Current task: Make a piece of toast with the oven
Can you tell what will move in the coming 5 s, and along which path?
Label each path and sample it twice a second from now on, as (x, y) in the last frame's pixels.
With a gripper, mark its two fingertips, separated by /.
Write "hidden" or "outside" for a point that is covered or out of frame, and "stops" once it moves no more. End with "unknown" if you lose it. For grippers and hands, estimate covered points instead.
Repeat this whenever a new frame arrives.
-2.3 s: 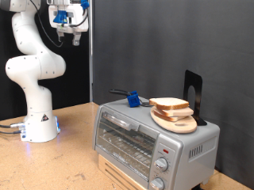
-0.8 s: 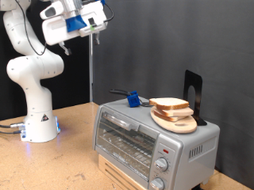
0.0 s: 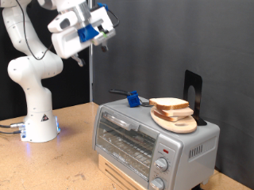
glass oven door: (125, 144) (125, 144) (125, 144) (124, 144) (124, 144) (124, 144) (117, 153) (109, 165) (101, 176) (99, 178) (99, 178)
gripper: (85, 65)/(104, 53) (88, 73)/(108, 62) (91, 87)/(112, 76) (91, 94)/(112, 83) (91, 111)/(112, 101) (90, 124)/(111, 115) (74, 130)/(97, 121) (58, 142)/(85, 134) (51, 152)/(80, 144) (62, 146)/(87, 133) (93, 119)/(110, 100)

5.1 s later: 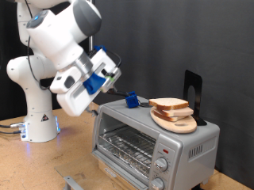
gripper: (97, 114)/(113, 95) (95, 114)/(112, 94) (99, 112)/(113, 92) (124, 87)/(126, 67) (127, 81)/(126, 64) (130, 70)/(122, 61) (131, 67)/(123, 61) (133, 69)/(126, 65) (128, 73)/(122, 66) (130, 78)/(125, 72) (131, 88)/(125, 81)

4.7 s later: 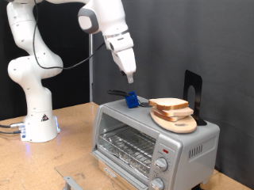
gripper: (130, 82)/(125, 76) (131, 91)/(126, 84) (131, 98)/(126, 91) (132, 101)/(126, 94) (133, 103)/(128, 96) (133, 104)/(128, 96) (132, 104)/(129, 98) (132, 103)/(130, 98) (133, 103)/(130, 98) (134, 103)/(129, 96) (133, 103)/(128, 94)

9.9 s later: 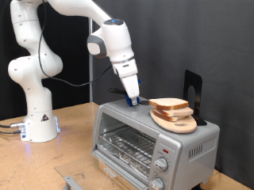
spatula with blue grip block: (135, 98) (135, 98) (136, 98) (135, 94) (135, 86) (128, 86) (116, 88) (103, 90) (101, 96) (101, 103) (112, 106)
gripper: (135, 103)/(131, 96) (135, 103)/(131, 96) (134, 101)/(132, 97) (134, 101)/(132, 97) (133, 88)/(130, 85) (133, 89)/(134, 86) (113, 92)/(117, 87) (97, 93)/(100, 89) (91, 97)/(95, 93) (93, 107)/(97, 102) (106, 111)/(109, 106)

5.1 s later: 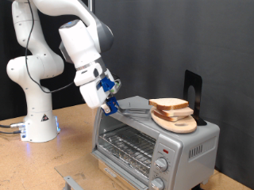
spatula with blue grip block: (115, 106) (121, 104) (123, 102) (123, 99) (123, 98) (128, 97) (130, 98) (130, 99) (133, 102) (139, 104) (142, 102)
white bread slice with brown crust: (169, 103) (171, 103) (169, 103) (169, 103) (171, 102) (174, 103) (175, 104) stops
gripper: (109, 111)/(112, 106) (116, 109)/(118, 105) (119, 106)/(120, 102) (117, 103)/(119, 99) (117, 102)/(119, 98) (123, 100)/(125, 96) (124, 103)/(126, 98) (125, 101)/(127, 96) (128, 108)/(130, 103) (135, 108)/(136, 103) (139, 106)/(139, 101)

